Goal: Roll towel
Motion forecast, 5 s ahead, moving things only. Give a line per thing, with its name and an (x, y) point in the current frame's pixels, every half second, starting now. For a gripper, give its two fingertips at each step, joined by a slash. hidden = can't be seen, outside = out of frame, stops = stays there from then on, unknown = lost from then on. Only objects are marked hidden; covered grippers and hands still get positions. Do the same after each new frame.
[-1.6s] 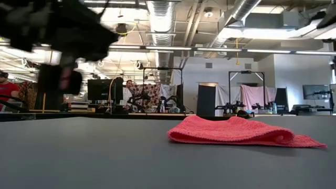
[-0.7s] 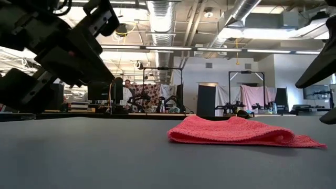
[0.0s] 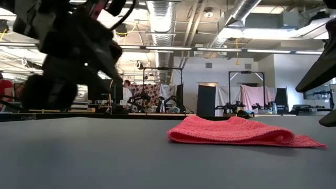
pink towel: (238, 132) (241, 132) (243, 132) (243, 132) (233, 132) (223, 132) (216, 131) (219, 132) (222, 132) (236, 132) (227, 132)
robot's left gripper: (111, 91)/(116, 81) (151, 128)/(167, 106) (124, 150)/(141, 133) (39, 179)/(48, 174) (115, 90)/(120, 83) (115, 88)/(127, 71) (121, 113)/(136, 96) (124, 108)/(138, 91) (119, 131)/(135, 115) (140, 133)/(156, 115) (101, 164)/(120, 149)
robot's right gripper: (300, 88)/(324, 121) (304, 104)/(333, 136) (311, 108)/outside (314, 102)/outside (313, 102)/outside (306, 102)/(334, 133) (277, 104)/(301, 130) (281, 107)/(306, 133) (280, 106)/(305, 133) stops

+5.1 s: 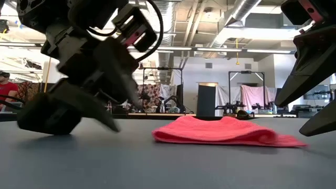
pink towel: (224, 132) (218, 131) (215, 131) (215, 131) (215, 131) (215, 131) (215, 131) (212, 131) (208, 131) (206, 131) (204, 131)
robot's left gripper: (85, 171)/(105, 157) (144, 106)/(155, 90) (101, 104)/(112, 93) (106, 116)/(119, 102) (124, 101)/(140, 83) (129, 99)/(143, 82) (129, 99)/(143, 82) (130, 97)/(144, 80) (133, 95)/(147, 78) (133, 95)/(147, 77) (141, 81)/(154, 61)
robot's right gripper: (281, 103)/(305, 131) (292, 103)/(317, 132) (288, 104)/(313, 132) (288, 101)/(313, 131) (294, 114)/(321, 141) (267, 110)/(291, 134) (267, 109)/(291, 135) (261, 119)/(288, 148) (248, 117)/(272, 144) (239, 121)/(256, 139) (243, 126)/(253, 136)

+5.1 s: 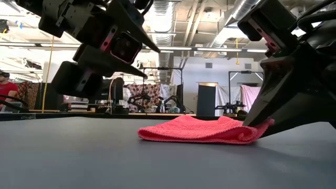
robot's left gripper: (146, 74)/(158, 53) (104, 113)/(121, 96) (110, 113)/(128, 98) (144, 135)/(162, 116) (124, 128)/(141, 116) (124, 129)/(141, 117) (132, 121)/(149, 107) (151, 138)/(170, 123) (150, 138)/(167, 125) (153, 132)/(171, 116) (154, 124)/(171, 109)
robot's right gripper: (244, 127)/(252, 135) (246, 130)/(248, 132) (243, 129)/(245, 132) (253, 134)/(255, 136) (252, 133)/(255, 136) (252, 133)/(254, 135) (248, 133)/(251, 135) (247, 131)/(249, 134) (249, 131)/(252, 134) stops

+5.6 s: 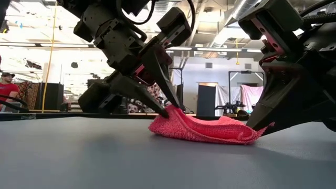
robot's left gripper: (169, 116)/(177, 108) (159, 124)/(162, 121) (156, 127)/(156, 127) (155, 128)/(155, 128) (151, 133)/(151, 133) (161, 128)/(161, 128) (159, 128)/(159, 128) (157, 129)/(157, 129) (158, 129)/(158, 129) stops
robot's right gripper: (251, 132)/(253, 135) (252, 133)/(255, 135) (253, 133)/(256, 135) (250, 125)/(262, 138) (246, 89)/(264, 108) (248, 81)/(264, 101) (238, 99)/(258, 126) (253, 103)/(274, 131) (264, 115)/(287, 141) (236, 115)/(255, 136) (236, 119)/(253, 138)

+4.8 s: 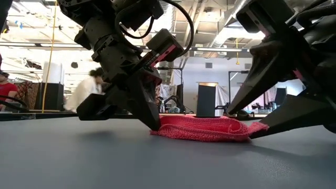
pink towel: (206, 129) (206, 129) (205, 130) (211, 132) (220, 134) (225, 135) (228, 135) (227, 135) (223, 134) (222, 134) (221, 134)
robot's left gripper: (158, 128)/(158, 128) (166, 121)/(166, 121) (157, 120)/(157, 120) (154, 122)/(154, 122) (153, 125)/(153, 125) (168, 102)/(168, 102) (149, 58)/(149, 58) (129, 59)/(129, 59) (126, 97)/(88, 97) (168, 100)/(145, 114) (163, 115)/(141, 127)
robot's right gripper: (231, 111)/(251, 133) (244, 128)/(245, 129) (262, 125)/(262, 126) (257, 105)/(258, 106) (292, 124)/(293, 125) (293, 124)/(294, 126) (293, 128)/(295, 131) (289, 128)/(293, 132) (286, 124)/(290, 129) (287, 123)/(291, 127) (282, 122)/(286, 126)

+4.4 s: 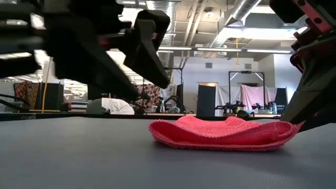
pink towel: (223, 134) (221, 134) (219, 134) (219, 132) (219, 130) (218, 127) (216, 135) (216, 136) (219, 135) (222, 134) (224, 133)
robot's left gripper: (167, 87)/(142, 99) (164, 114)/(143, 126) (164, 116)/(144, 127) (158, 137)/(138, 148) (155, 141)/(155, 142) (151, 118)/(151, 118) (139, 126)/(139, 126) (137, 127)/(137, 127) (138, 127)/(138, 127) (167, 108)/(167, 108) (162, 106)/(162, 106)
robot's right gripper: (287, 122)/(291, 127) (282, 122)/(286, 126) (282, 122)/(286, 126) (281, 120)/(285, 125) (279, 117)/(283, 122) (285, 124)/(289, 129) (270, 116)/(297, 144) (286, 35)/(274, 50) (299, 111)/(284, 106) outside outside/(321, 84)

